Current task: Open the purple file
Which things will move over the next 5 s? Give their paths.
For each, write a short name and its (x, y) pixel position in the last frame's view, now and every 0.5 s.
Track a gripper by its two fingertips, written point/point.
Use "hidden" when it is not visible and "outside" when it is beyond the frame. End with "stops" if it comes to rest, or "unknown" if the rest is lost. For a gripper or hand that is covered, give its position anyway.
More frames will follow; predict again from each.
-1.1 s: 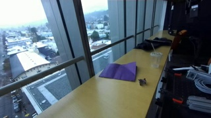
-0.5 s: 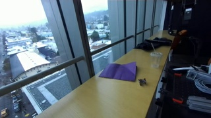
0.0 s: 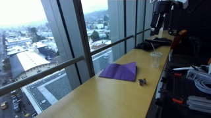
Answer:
purple file folder: (119, 71) (119, 71) (119, 71) (119, 71) (119, 71) (119, 71) (120, 71) (119, 64) (118, 60) (117, 59) (118, 63)
gripper: (156, 34)/(152, 35) (141, 49)/(135, 51) (137, 56)/(131, 59) (138, 61)/(132, 64) (139, 62)/(132, 65) (137, 64)/(133, 66) (134, 63)/(134, 63) (133, 56)/(133, 56) (128, 43)/(128, 43) (124, 46)/(124, 46) (130, 59)/(130, 59)

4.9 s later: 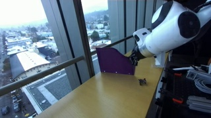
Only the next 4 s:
purple file folder: (117, 62) (127, 65) (131, 64) (121, 64) (120, 66) (120, 67) (119, 72) stops
gripper: (129, 58)/(129, 58) (138, 69)/(138, 70) (135, 65)/(135, 65) (124, 61)/(124, 61) (125, 71)/(125, 71) (125, 69)/(124, 75) (127, 61)/(124, 72) (133, 55)/(126, 61) (137, 54)/(130, 58)

